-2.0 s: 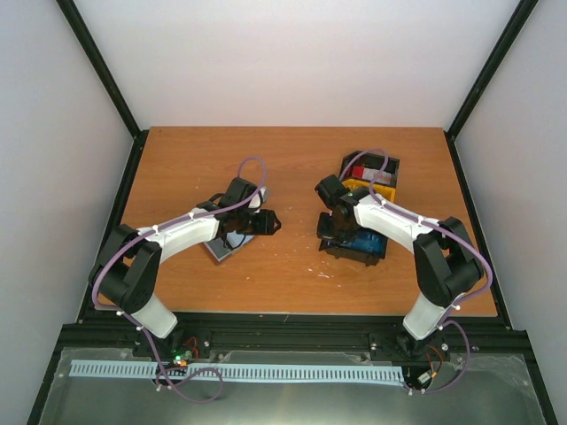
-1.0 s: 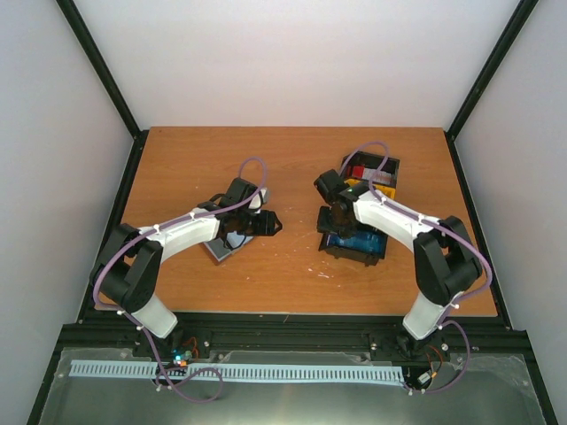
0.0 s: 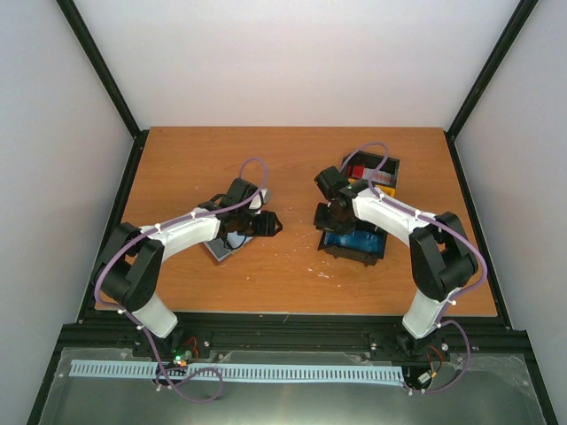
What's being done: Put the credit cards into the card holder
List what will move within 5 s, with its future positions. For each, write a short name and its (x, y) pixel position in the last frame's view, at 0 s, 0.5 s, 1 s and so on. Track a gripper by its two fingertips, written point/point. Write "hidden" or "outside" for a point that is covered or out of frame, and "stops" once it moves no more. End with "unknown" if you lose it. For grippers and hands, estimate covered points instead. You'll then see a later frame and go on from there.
blue credit card: (354, 238) (354, 238) (354, 238) (353, 238) (353, 238) (350, 237) (349, 236) (343, 227) (332, 213) (325, 201) (326, 194)
robot's left gripper: (267, 228)/(281, 228) (267, 229)/(281, 228) (267, 229)/(281, 229) (267, 229)/(281, 229) (267, 229)/(281, 229) (267, 230)/(281, 229) (267, 230)/(281, 229) (282, 228)/(297, 227) (312, 212)/(320, 204) (321, 211)/(321, 209) (320, 203)/(320, 203)
robot's right gripper: (320, 227)/(330, 230) (328, 229)/(330, 230) (323, 232)/(336, 235) (321, 229)/(330, 231) (323, 229)/(330, 231) (328, 229)/(328, 229) (331, 227)/(331, 227) (344, 222)/(344, 222) (335, 208)/(335, 208) (333, 199)/(333, 199) (335, 188)/(337, 191)

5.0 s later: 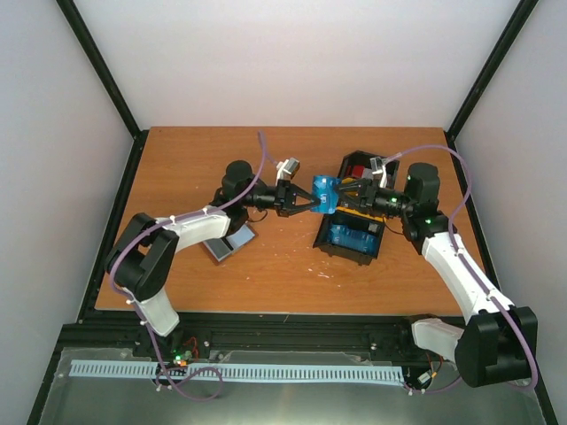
blue credit card: (326, 194) (324, 191) (325, 190) (357, 177) (377, 186) (368, 201) (317, 213) (287, 217) (278, 212) (269, 208) (267, 209)
blue credit card: (324, 195) (323, 191) (322, 191) (321, 195) (339, 209) (348, 237) stops
robot's left gripper: (320, 203)/(320, 203) (319, 201)/(319, 201) (319, 201)/(319, 201) (317, 203)/(317, 203) (341, 219)/(341, 219) (329, 237)/(340, 236) (285, 216)/(305, 214) (215, 230)/(230, 220) (211, 221)/(227, 209) (227, 212)/(240, 204) (237, 219)/(247, 211)
robot's right gripper: (335, 188)/(337, 191) (338, 184)/(339, 186) (333, 185)/(333, 185) (370, 163)/(370, 163) (388, 183)/(388, 184) (391, 193)/(391, 194) (346, 204)/(347, 204) (269, 209)/(269, 209) (256, 196)/(256, 196) (268, 201)/(269, 201) (266, 201)/(267, 201)

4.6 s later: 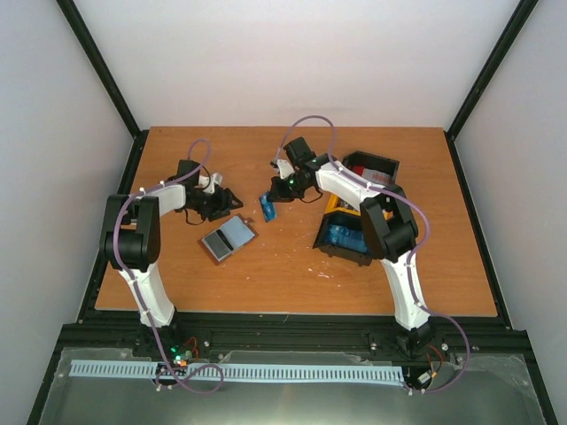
brown leather card holder: (229, 238) (229, 238) (230, 240) (233, 243) (233, 243) (233, 243) (233, 243) (234, 243) (237, 242) (239, 242) (243, 242)
blue credit card: (268, 207) (267, 209) (267, 211) (267, 210) (259, 204) (247, 207) (228, 229) (223, 243) (226, 238) (228, 234) (233, 240)
robot's left gripper: (229, 212)/(241, 205) (235, 218)/(247, 210) (230, 218)/(246, 212) (244, 224)/(256, 219) (247, 208)/(258, 197) (250, 210)/(250, 210) (223, 229)/(223, 229) (222, 242)/(223, 242) (231, 244)/(231, 244) (226, 235)/(226, 234) (233, 241)/(233, 241)
robot's right gripper: (268, 201)/(268, 201) (267, 201)/(267, 201) (269, 205)/(269, 205) (269, 205)/(269, 205) (266, 198)/(266, 198) (258, 201)/(258, 202) (263, 207)/(272, 211) (265, 232)/(276, 233) (265, 228)/(277, 228) (259, 225)/(270, 224) (261, 238)/(272, 237)

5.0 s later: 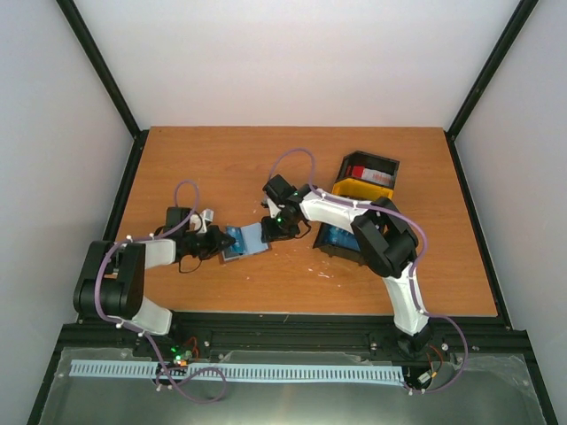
brown leather card holder: (244, 242) (247, 241) (248, 241) (247, 242) (240, 245) (232, 249) (226, 253) stops
blue credit card: (234, 240) (238, 241) (241, 241) (244, 241) (238, 245) (231, 249) (225, 253) (224, 254) (224, 254) (228, 250) (232, 248)
robot's left gripper: (234, 241)/(234, 241) (238, 242)/(238, 242) (241, 241)/(241, 240) (246, 243)/(248, 241) (237, 243)/(249, 231) (231, 250)/(248, 235) (223, 252)/(240, 236) (212, 255)/(232, 237) (211, 258)/(223, 248) (219, 254)/(226, 247) (227, 251)/(234, 244)
robot's right gripper: (262, 241)/(273, 239) (264, 241)/(272, 239) (264, 241)/(272, 240) (264, 241)/(271, 240) (262, 242)/(269, 241) (254, 244)/(262, 243) (251, 245)/(261, 244) (238, 244)/(254, 237) (243, 245)/(253, 242) (245, 250)/(252, 247) (246, 249)/(252, 247)

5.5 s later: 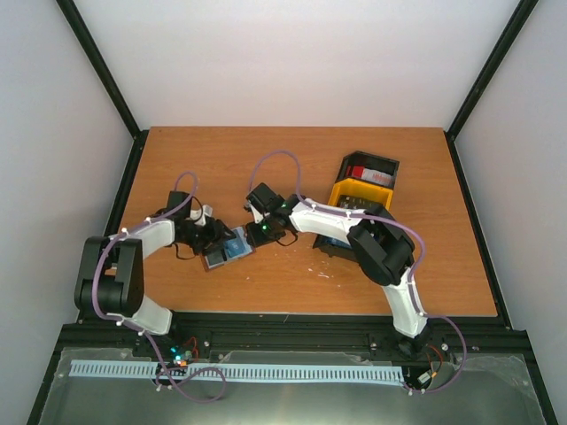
brown leather card holder: (227, 248) (227, 248) (228, 247) (234, 243) (240, 239) (242, 237) (246, 236) (251, 235) (255, 233) stops
blue credit card: (235, 244) (234, 244) (236, 244) (242, 239) (248, 235) (249, 232) (249, 234) (249, 235) hidden hidden hidden
robot's left gripper: (224, 245)/(235, 236) (196, 248)/(218, 229) (200, 255)/(220, 234) (208, 249)/(226, 229) (212, 246)/(230, 227) (218, 243)/(233, 225) (227, 237)/(237, 220) (236, 234)/(244, 217) (243, 231)/(251, 216) (245, 227)/(253, 213) (250, 225)/(256, 214)
robot's right gripper: (249, 242)/(258, 239) (238, 231)/(254, 223) (245, 238)/(258, 229) (256, 227)/(264, 222) (263, 225)/(266, 223) (264, 225)/(267, 223) (263, 225)/(267, 224) (262, 225)/(265, 224) (266, 227)/(271, 226) (271, 226)/(277, 225) (274, 225)/(275, 225)

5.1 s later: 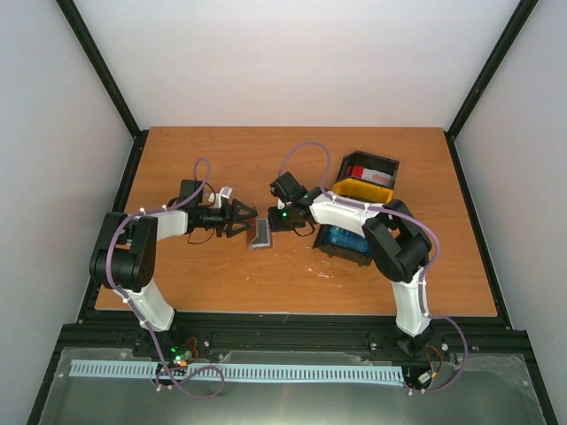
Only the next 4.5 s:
robot's left gripper: (251, 226)/(257, 214) (255, 231)/(259, 225) (255, 230)/(259, 226) (254, 230)/(260, 224) (242, 236)/(254, 226) (247, 235)/(257, 228) stops

